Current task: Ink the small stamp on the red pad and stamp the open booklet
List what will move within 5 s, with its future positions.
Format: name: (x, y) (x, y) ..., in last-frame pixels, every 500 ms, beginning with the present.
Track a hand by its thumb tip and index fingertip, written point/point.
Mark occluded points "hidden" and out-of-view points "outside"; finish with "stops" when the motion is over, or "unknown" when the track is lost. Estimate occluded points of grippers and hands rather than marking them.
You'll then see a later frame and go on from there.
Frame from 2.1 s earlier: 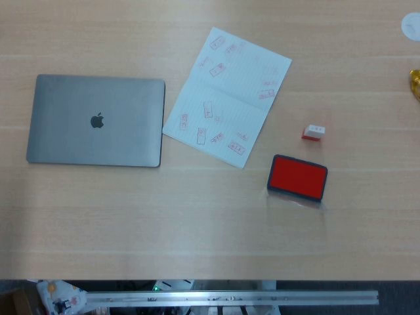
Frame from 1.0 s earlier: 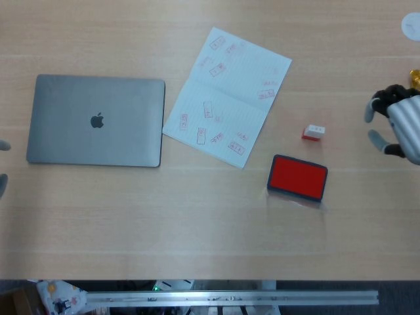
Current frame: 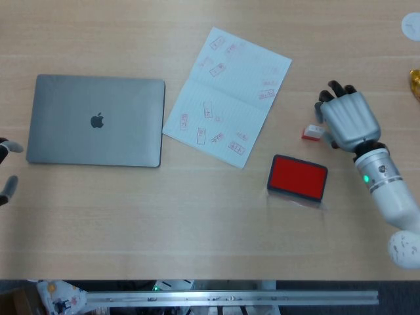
small white and red stamp: (313, 133) (313, 133) (313, 133) (313, 132) (312, 130) (312, 129) (302, 136) (304, 165) (304, 167) (301, 172) (299, 174)
left robot hand: (14, 177)/(22, 150) (16, 177)/(25, 150) (17, 178)/(25, 151) (17, 178)/(25, 152) (15, 178)/(23, 152) (14, 179)/(22, 152) (11, 179)/(19, 152) (11, 182)/(18, 155) (9, 185)/(15, 157) (6, 186)/(13, 159) (5, 188)/(12, 160)
right robot hand: (324, 134)/(321, 122) (320, 133)/(316, 123) (319, 134)/(316, 124) (317, 134)/(314, 123) (316, 133)/(313, 123) (316, 133)/(314, 124) (310, 139)/(306, 130) (311, 167)/(306, 159) (311, 169)/(306, 160) (308, 175)/(302, 166) (305, 176)/(299, 168)

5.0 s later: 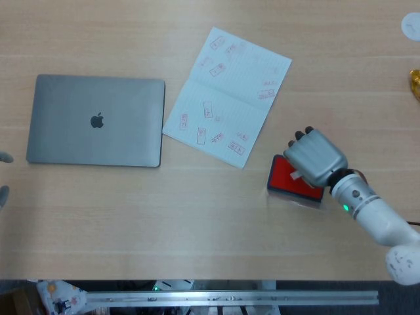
small white and red stamp: (299, 174) (299, 175) (295, 161) (285, 133) (266, 122) (257, 121) (252, 120) (248, 121) stops
left robot hand: (5, 188)/(12, 160) (5, 188)/(11, 160) (4, 187)/(11, 159) (6, 187)/(12, 159) (4, 189)/(11, 162) (2, 190)/(8, 163) (1, 191)/(7, 163) (0, 192)/(5, 164) (0, 193)/(3, 165) stops
right robot hand: (304, 177)/(299, 168) (305, 177)/(300, 169) (303, 165)/(298, 156) (291, 136)/(288, 128) (272, 124)/(268, 116) (262, 123)/(259, 115) (257, 122)/(254, 114) (253, 122)/(250, 114) stops

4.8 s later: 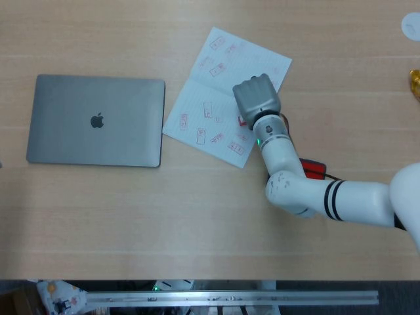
small white and red stamp: (248, 119) (248, 119) (244, 114) (251, 101) (242, 104) (238, 108) stops
right robot hand: (252, 120)/(249, 112) (252, 120)/(249, 112) (249, 116)/(246, 108) (256, 102)/(253, 94) (247, 106)/(244, 98) (243, 109)/(240, 101) stops

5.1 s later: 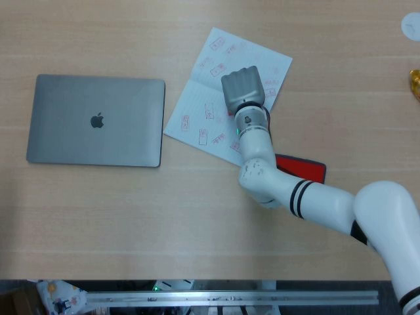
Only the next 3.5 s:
small white and red stamp: (238, 110) (234, 101) (291, 102) (309, 122) (306, 128) stops
left robot hand: outside outside (0, 197)/(0, 168) (1, 199)/(7, 170) (1, 200)/(8, 171) (3, 200)/(10, 171) (3, 199)/(9, 169) (0, 186)/(1, 152)
right robot hand: (241, 111)/(238, 103) (240, 102)/(236, 94) (296, 104)/(292, 96) (314, 124)/(310, 116) (312, 130)/(307, 122) (311, 132)/(304, 121) (312, 129)/(304, 117) (341, 103)/(334, 86)

